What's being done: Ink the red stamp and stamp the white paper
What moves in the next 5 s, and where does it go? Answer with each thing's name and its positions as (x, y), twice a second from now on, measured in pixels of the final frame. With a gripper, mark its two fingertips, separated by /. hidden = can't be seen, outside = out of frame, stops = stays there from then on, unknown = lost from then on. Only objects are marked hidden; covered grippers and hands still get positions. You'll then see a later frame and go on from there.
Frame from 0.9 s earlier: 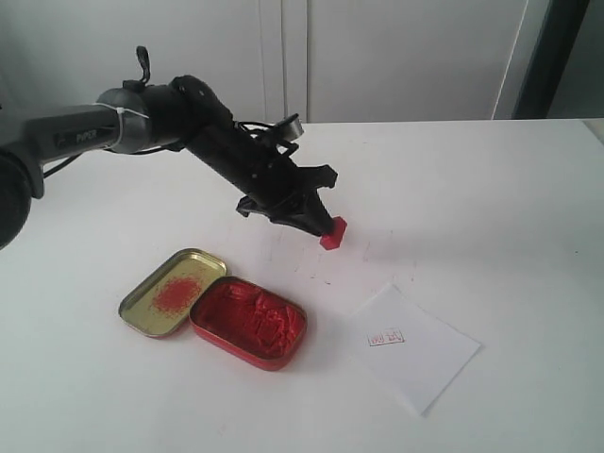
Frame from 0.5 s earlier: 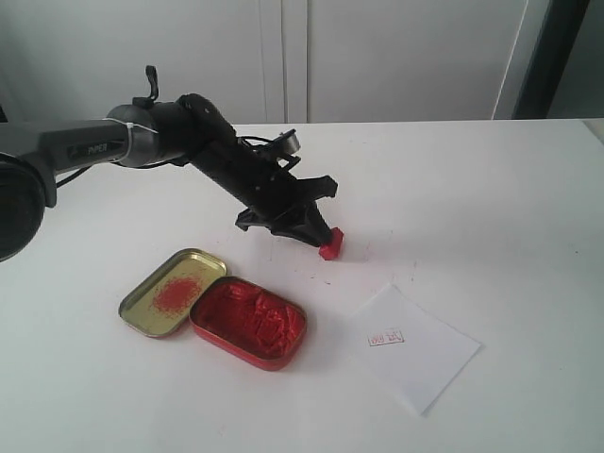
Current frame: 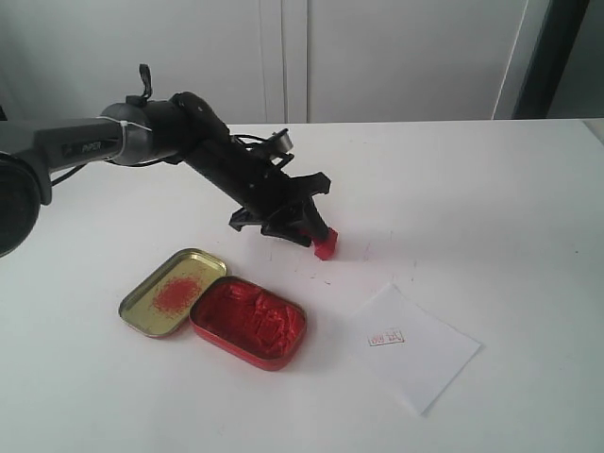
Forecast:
robot's left gripper: (309, 241)/(330, 230) (269, 236)/(302, 222) (264, 232)/(266, 232) (199, 209)/(202, 209) (151, 198)/(154, 198) (104, 211)/(108, 211) (62, 211)/(66, 212) (13, 244)/(17, 244) outside outside outside

